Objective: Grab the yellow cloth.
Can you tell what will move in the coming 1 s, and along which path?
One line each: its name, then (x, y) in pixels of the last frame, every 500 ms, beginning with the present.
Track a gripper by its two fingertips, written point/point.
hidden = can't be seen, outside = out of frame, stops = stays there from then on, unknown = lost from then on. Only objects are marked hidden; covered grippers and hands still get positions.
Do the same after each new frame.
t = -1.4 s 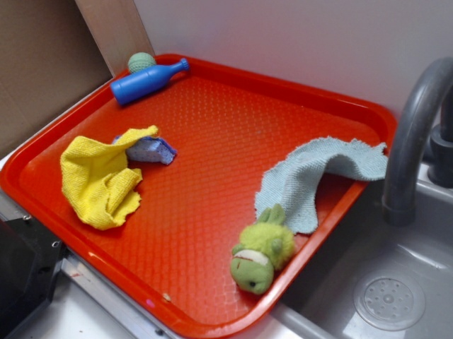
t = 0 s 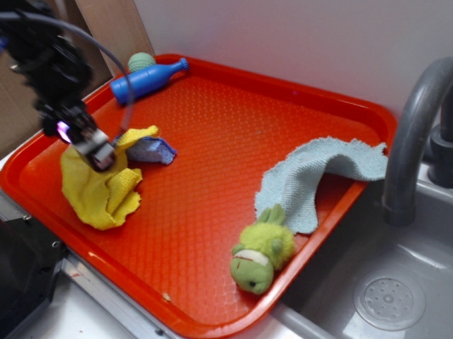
yellow cloth: (101, 177) (103, 179) (91, 172)
robot's right gripper: (82, 137)/(108, 157) (113, 168)/(133, 186) (102, 161)/(112, 169)

